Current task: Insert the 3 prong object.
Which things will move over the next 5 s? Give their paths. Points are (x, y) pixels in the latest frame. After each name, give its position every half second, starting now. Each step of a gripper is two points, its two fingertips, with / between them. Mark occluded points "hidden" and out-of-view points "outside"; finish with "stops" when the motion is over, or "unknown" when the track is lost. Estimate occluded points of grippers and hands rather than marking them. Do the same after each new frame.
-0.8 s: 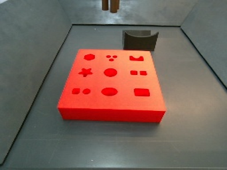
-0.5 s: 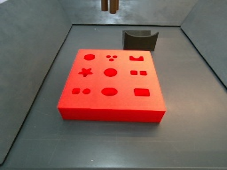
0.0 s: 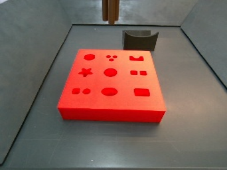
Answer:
brown three-prong peg: (111, 5) (112, 8) (114, 13) (115, 18) (117, 23) (117, 26) (116, 31) (115, 37) (113, 39) (111, 43) (110, 48)
gripper: outside outside outside (116, 8)/(102, 4) (123, 21)/(109, 18) (123, 23)/(109, 21) (122, 31)/(109, 29) (121, 34)/(108, 32) (119, 37)/(107, 35) (117, 41)/(104, 38) (115, 46)/(103, 43)

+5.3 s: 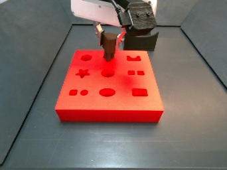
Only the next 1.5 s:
gripper: (115, 49)/(103, 46) (114, 51)/(102, 48) (115, 51)/(103, 48) (115, 53)/(103, 50)

